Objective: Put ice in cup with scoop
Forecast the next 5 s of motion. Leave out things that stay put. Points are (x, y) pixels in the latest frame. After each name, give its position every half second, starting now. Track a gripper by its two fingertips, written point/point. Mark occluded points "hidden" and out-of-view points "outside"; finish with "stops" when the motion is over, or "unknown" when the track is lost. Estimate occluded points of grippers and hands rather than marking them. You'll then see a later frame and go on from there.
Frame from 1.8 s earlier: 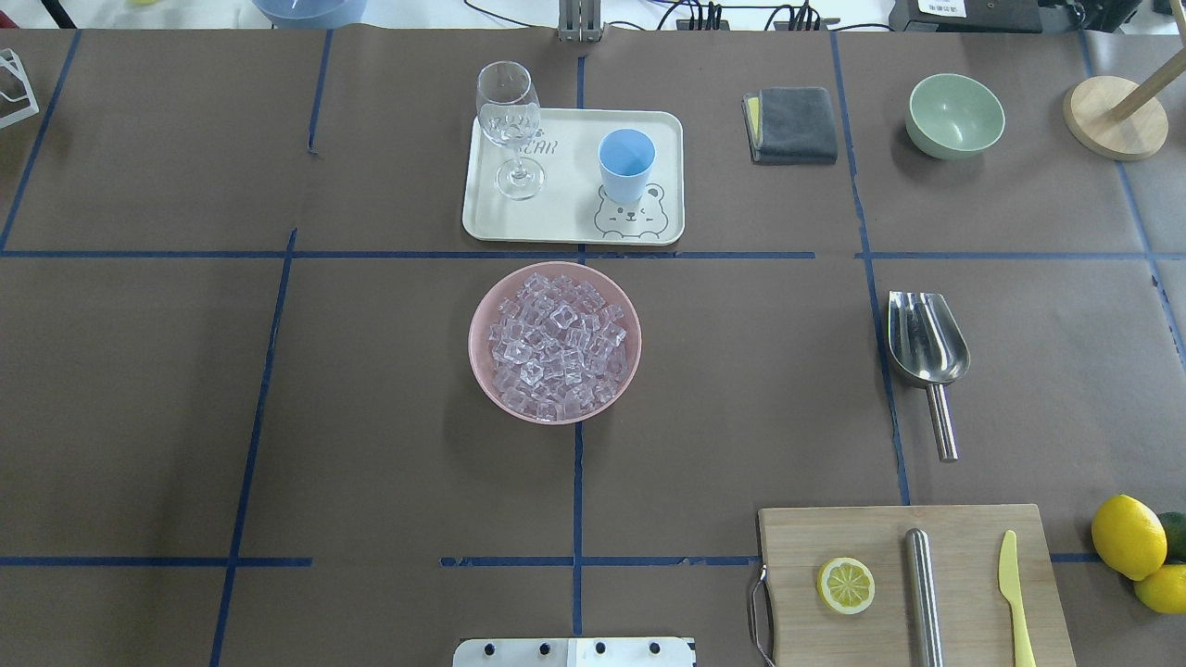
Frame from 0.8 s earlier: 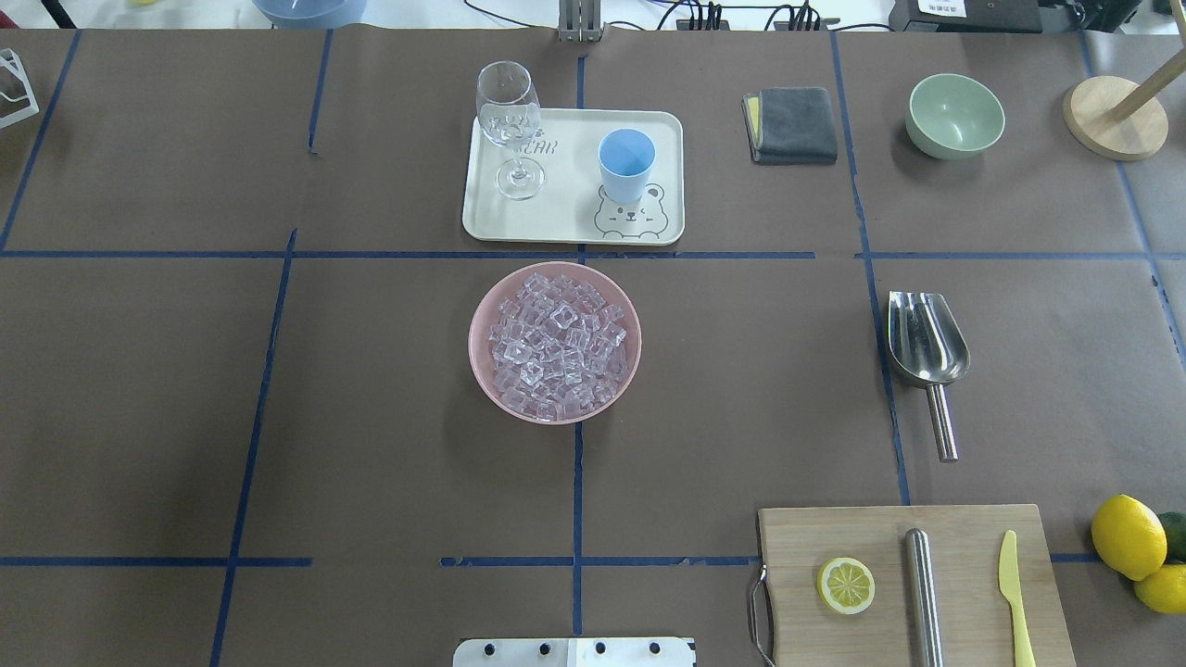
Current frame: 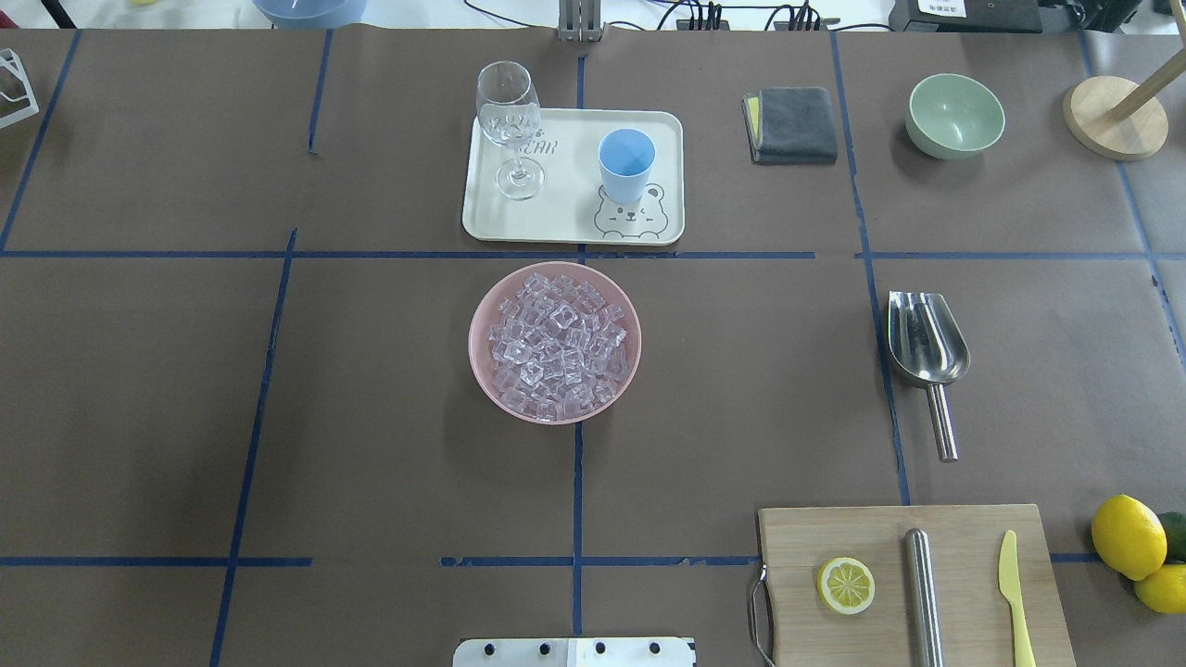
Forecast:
robot's left gripper: outside outside outside (116, 228)/(132, 287) (273, 258)/(281, 320) (397, 311)/(396, 375) (447, 317)/(444, 382) (453, 314)/(450, 379) stops
robot's right gripper: outside outside outside outside outside (1169, 307)/outside (1094, 306)/(1163, 295) (1004, 345)/(1073, 344) (932, 403)/(1001, 402) (915, 437)/(981, 434) (914, 453)/(968, 449)

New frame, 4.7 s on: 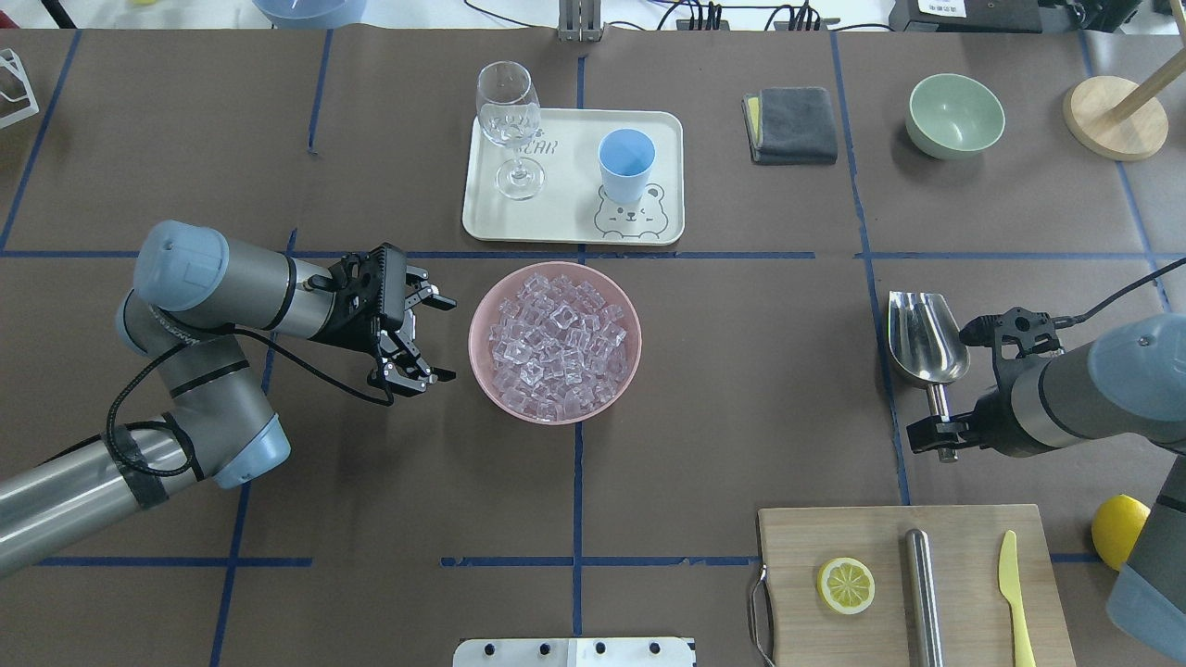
metal scoop: (928, 356) (923, 354) (917, 352) (892, 342) (861, 328) (780, 312) (717, 318) (692, 337) (671, 354) (648, 363) hidden
robot's left gripper: (453, 312)/(451, 377) (453, 311)/(452, 377) (454, 313)/(453, 379) (454, 314)/(453, 379) (454, 314)/(453, 379) (454, 314)/(453, 379) (454, 315)/(452, 380) (464, 321)/(462, 386) (472, 325)/(471, 390) stops
robot's right gripper: (913, 445)/(975, 441) (917, 458)/(959, 454) (929, 461)/(946, 460) (931, 454)/(948, 450) (934, 431)/(947, 421) (870, 401)/(882, 387) (819, 394)/(831, 377) (805, 419)/(817, 400) (786, 421)/(798, 402) (755, 414)/(766, 394) (743, 417)/(755, 397)

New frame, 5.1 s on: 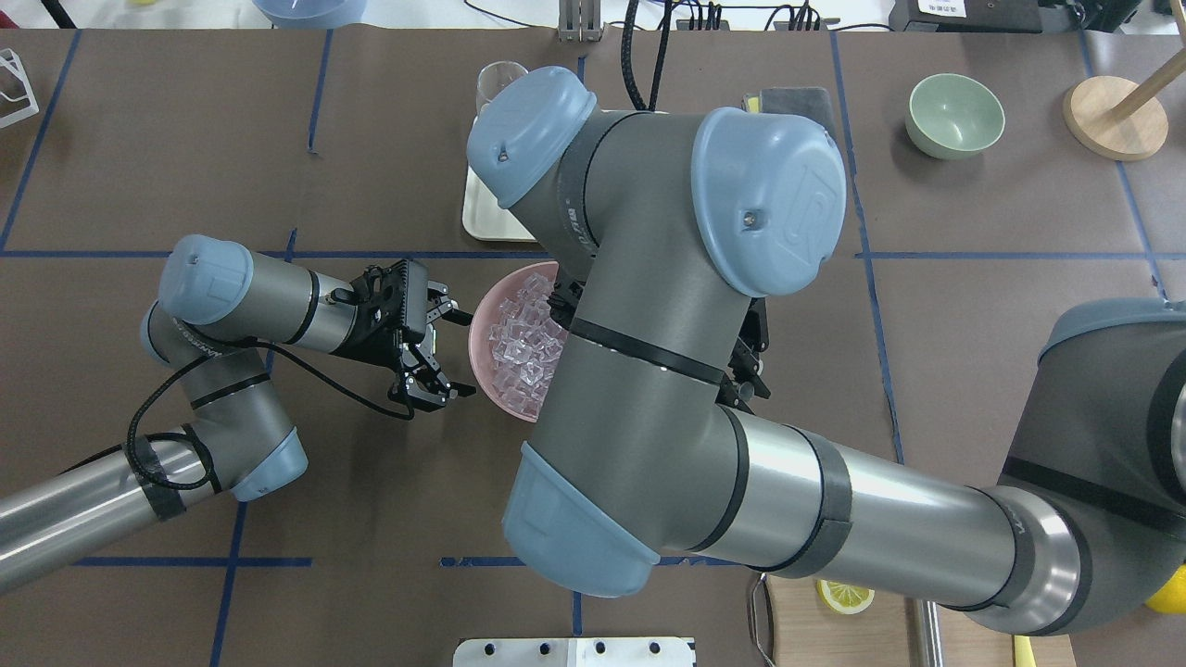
metal scoop: hidden hidden hidden hidden (563, 358) (565, 359) (574, 359) (582, 354) (588, 346) (595, 338) (606, 332)
clear ice cubes: (554, 343) hidden hidden hidden (519, 341) (526, 339) (538, 336) (549, 331) (556, 323) (563, 314) (573, 306)
robot's right gripper: (745, 418)/(756, 398) (716, 418)/(727, 398) (697, 425)/(706, 406) (684, 418)/(693, 400) (681, 415)/(690, 398) (687, 416)/(695, 399) (696, 421)/(704, 404) (693, 422)/(702, 406) (683, 425)/(696, 410) (689, 421)/(702, 406) (699, 416)/(712, 401)

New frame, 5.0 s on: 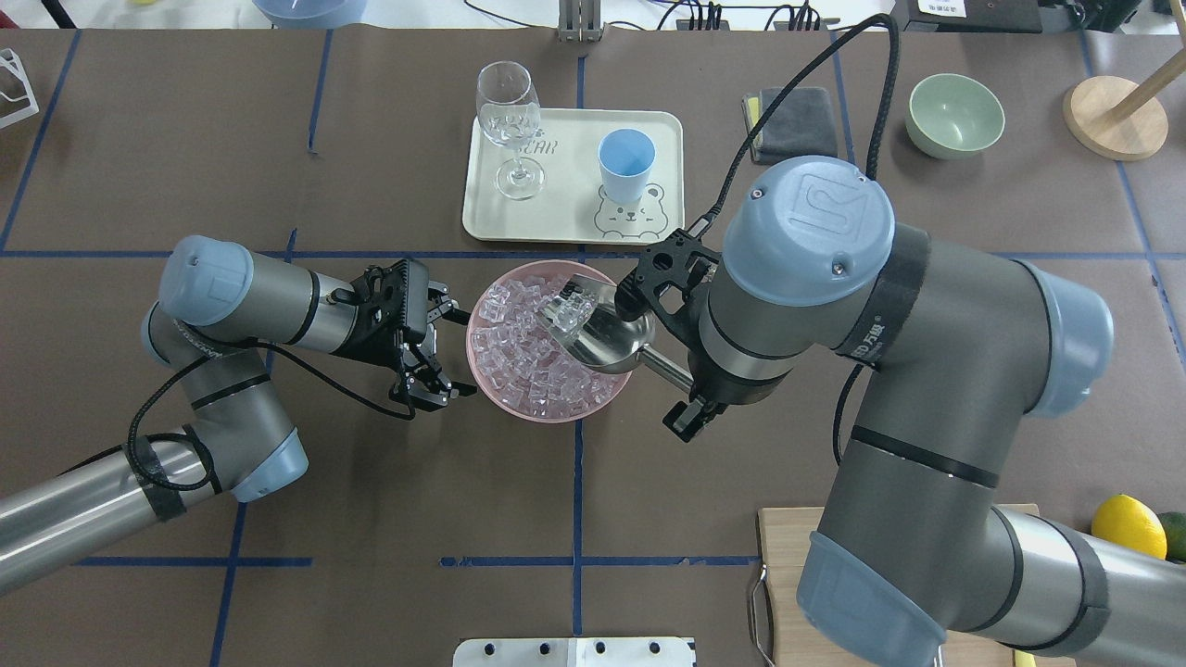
metal scoop: (606, 332) (609, 300) (640, 234) (655, 172) (672, 153) (674, 148) (674, 148) (705, 159) (780, 189) (855, 214) (907, 266)
clear ice cubes: (573, 306) (576, 272) (611, 208) (633, 153) (627, 142) hidden hidden hidden hidden hidden hidden
robot's right gripper: (699, 416)/(712, 401) (691, 398)/(706, 385) (707, 334)/(724, 323) (707, 261)/(724, 253) (739, 225)/(756, 214) (753, 211)/(770, 198) (754, 211)/(771, 197) (781, 230)/(798, 217) (851, 272)/(869, 260) (903, 317)/(923, 311) (937, 371)/(956, 369)

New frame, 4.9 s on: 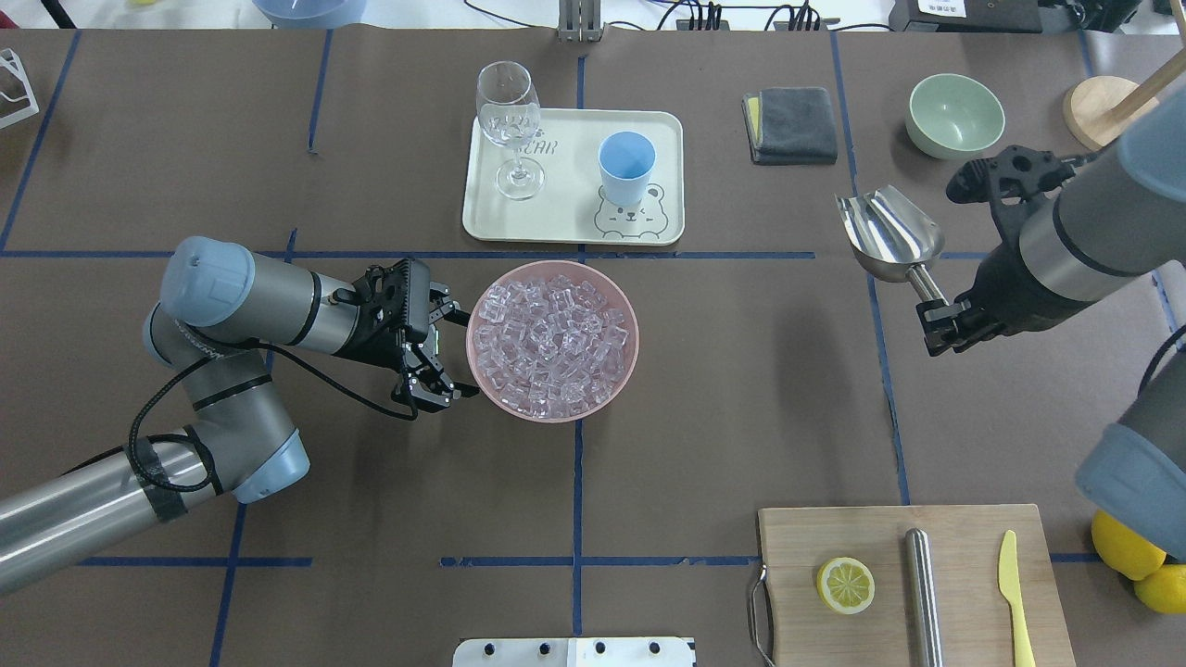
metal scoop: (897, 243) (934, 328) (937, 366) (934, 375) stops
robot's left gripper: (474, 327)/(474, 393) (475, 328)/(475, 394) (477, 329)/(478, 395) (477, 330)/(478, 395) (477, 331)/(478, 396) (478, 331)/(478, 396) (477, 332)/(478, 397) (468, 326)/(469, 391) (428, 291)/(432, 354) (324, 237)/(335, 297) (118, 182)/(139, 237)
robot's right gripper: (929, 351)/(949, 348) (952, 432)/(970, 432) (941, 472)/(958, 473) (934, 480)/(952, 481) (929, 487)/(947, 488) (907, 488)/(967, 490) (919, 471)/(990, 467) (1012, 403)/(1083, 387) (1181, 366)/outside outside outside

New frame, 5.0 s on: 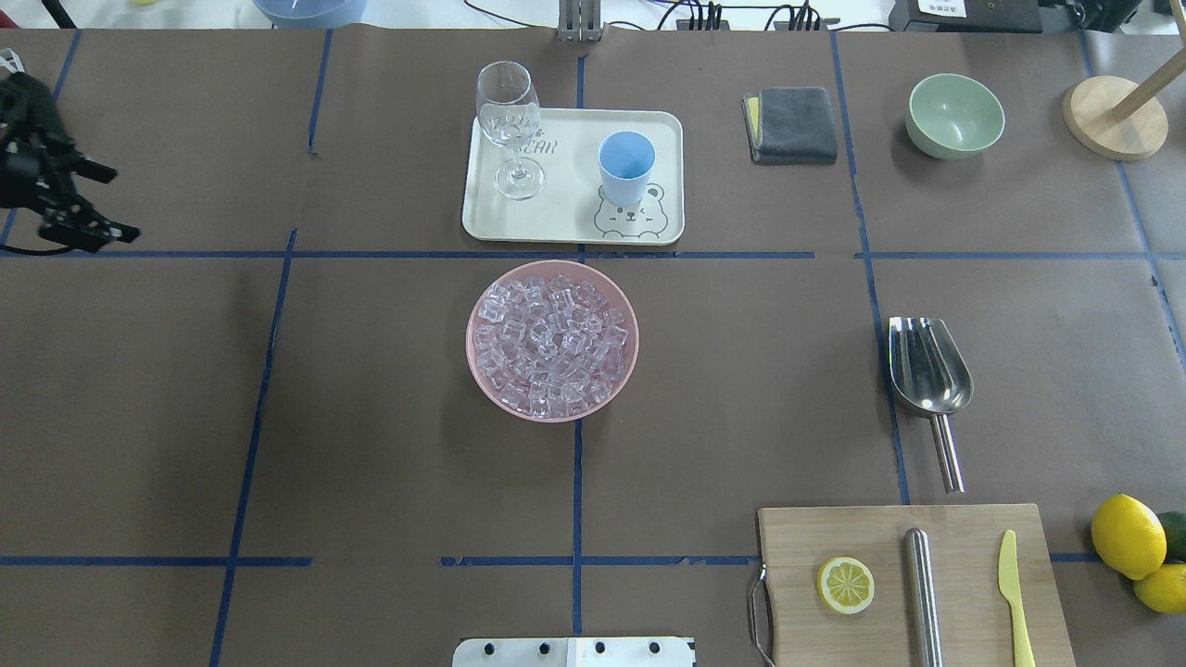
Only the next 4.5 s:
robot's left gripper: (118, 182)/(139, 237) outside outside outside outside outside outside stops

